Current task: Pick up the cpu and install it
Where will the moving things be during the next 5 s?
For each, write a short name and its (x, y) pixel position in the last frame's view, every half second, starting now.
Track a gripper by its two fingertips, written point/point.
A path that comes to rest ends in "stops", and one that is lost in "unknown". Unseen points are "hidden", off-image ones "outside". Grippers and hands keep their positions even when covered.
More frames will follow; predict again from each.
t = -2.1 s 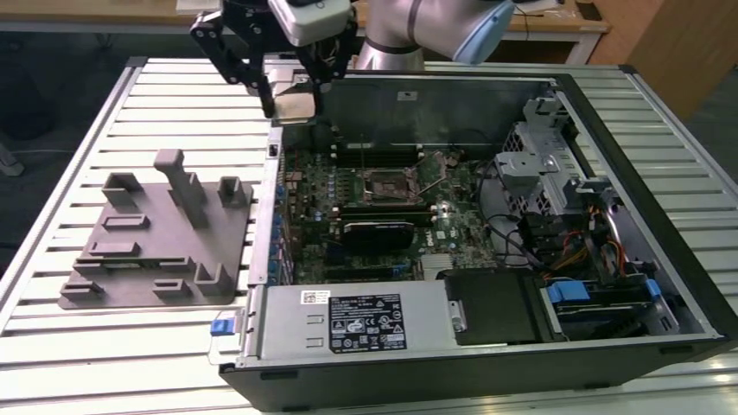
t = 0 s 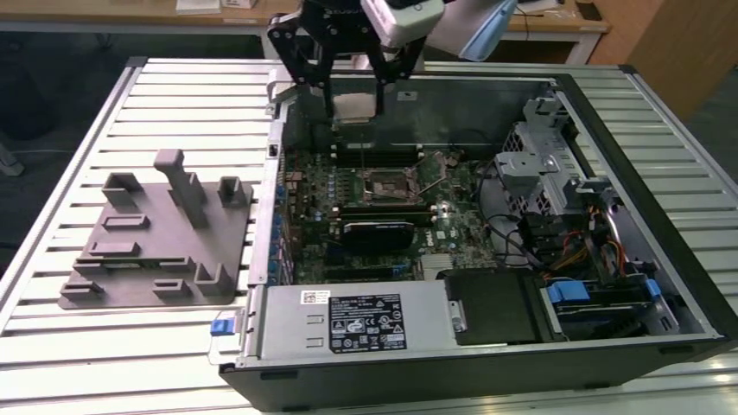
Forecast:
silver square CPU: (354, 107) (370, 108) (384, 109) (386, 110) (386, 112) (387, 118) (388, 123) (389, 128) (389, 131) (389, 137) (390, 143)
gripper: (374, 118)/(334, 120) (392, 119)/(352, 120) (404, 121)/(365, 122) (407, 121)/(367, 123) (407, 123)/(367, 125) (407, 129)/(368, 131) (407, 134)/(369, 136) (407, 138)/(370, 140) (408, 142)/(370, 144) (408, 147)/(371, 149) (408, 153)/(371, 154)

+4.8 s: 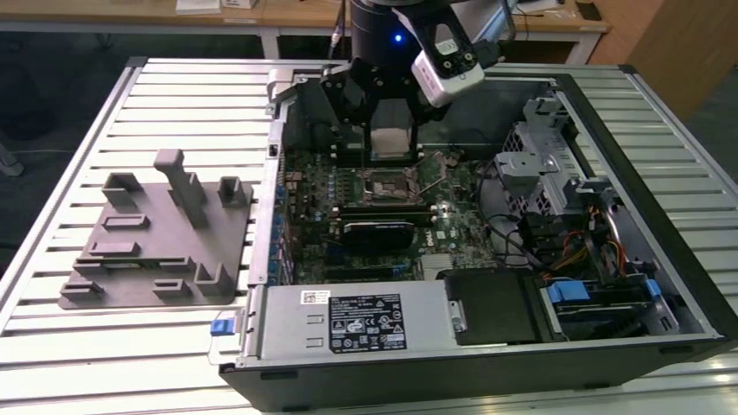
silver square CPU: (390, 141) (391, 147) (391, 154) (392, 160) (391, 164) (390, 168) stops
gripper: (408, 151)/(371, 152) (408, 156)/(372, 157) (408, 163)/(373, 164) (409, 169)/(375, 170) (409, 173)/(375, 174) (406, 178)/(373, 177) (403, 180)/(370, 179) (402, 181)/(370, 180) (402, 179)/(370, 178) stops

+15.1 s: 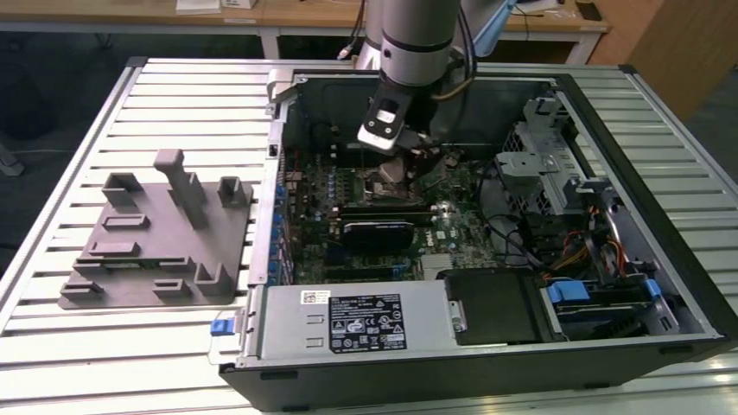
gripper: (405, 187)/(389, 168) (404, 188)/(390, 168) (403, 189)/(391, 169) (402, 190)/(393, 169) (401, 191)/(395, 170) (400, 192)/(396, 171) (399, 193)/(396, 172) (397, 195)/(393, 173) stops

